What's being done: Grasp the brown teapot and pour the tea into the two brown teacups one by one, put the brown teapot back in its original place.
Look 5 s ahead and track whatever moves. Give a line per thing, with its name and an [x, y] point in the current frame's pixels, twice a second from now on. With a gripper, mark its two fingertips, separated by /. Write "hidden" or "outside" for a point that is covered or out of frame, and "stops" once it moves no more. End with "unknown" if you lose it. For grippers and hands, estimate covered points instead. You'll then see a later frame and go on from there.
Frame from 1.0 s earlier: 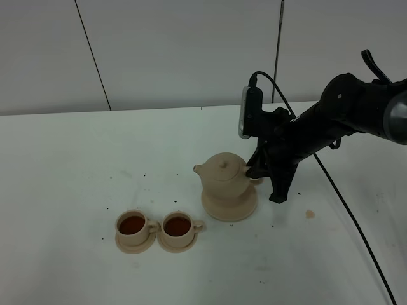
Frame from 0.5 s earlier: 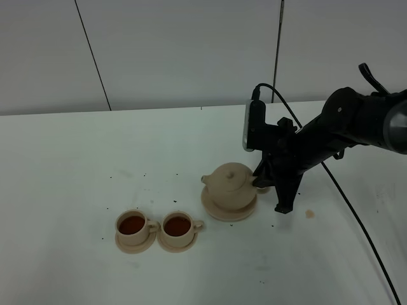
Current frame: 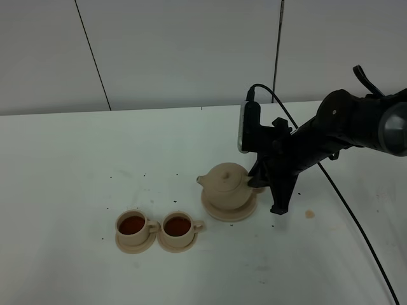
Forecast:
black robot gripper: [248, 184]/[249, 175] [248, 187]/[249, 177] [248, 188]/[249, 179] [247, 188]/[248, 177] [245, 189]/[247, 173] [246, 178]/[249, 161] [249, 160]/[252, 142] [267, 133]/[274, 114] [324, 101]/[339, 82] [380, 94]/[402, 79] outside

